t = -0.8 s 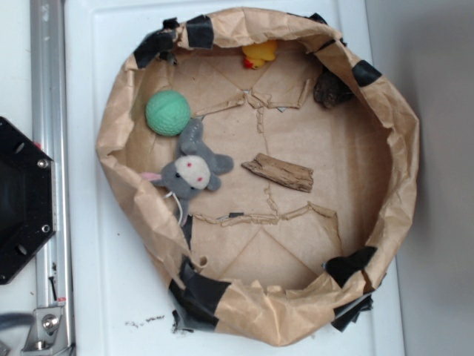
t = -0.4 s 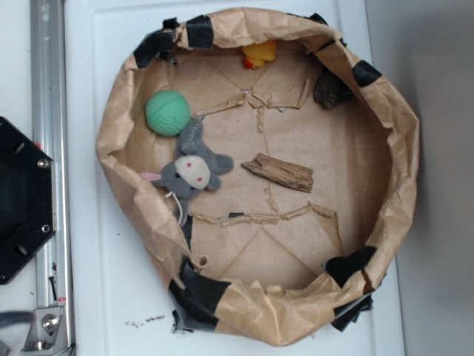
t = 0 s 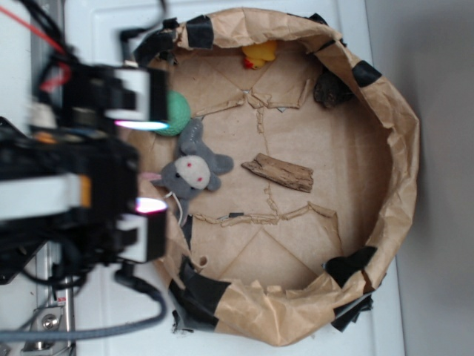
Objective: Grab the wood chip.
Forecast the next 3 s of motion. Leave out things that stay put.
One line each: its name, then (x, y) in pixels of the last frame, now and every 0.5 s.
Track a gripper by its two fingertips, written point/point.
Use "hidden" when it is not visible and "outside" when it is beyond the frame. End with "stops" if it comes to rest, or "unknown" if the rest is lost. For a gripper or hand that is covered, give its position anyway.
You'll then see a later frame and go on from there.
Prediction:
brown wood chip: (281, 173) (281, 173) (281, 173) hidden hidden hidden (210, 137)
robot's right gripper: (155, 123)/(146, 223) (300, 129)/(280, 204) (305, 151)/(286, 211) (302, 161)/(286, 209) (295, 165)/(284, 199) (274, 135)/(264, 177) (240, 123)/(242, 171)

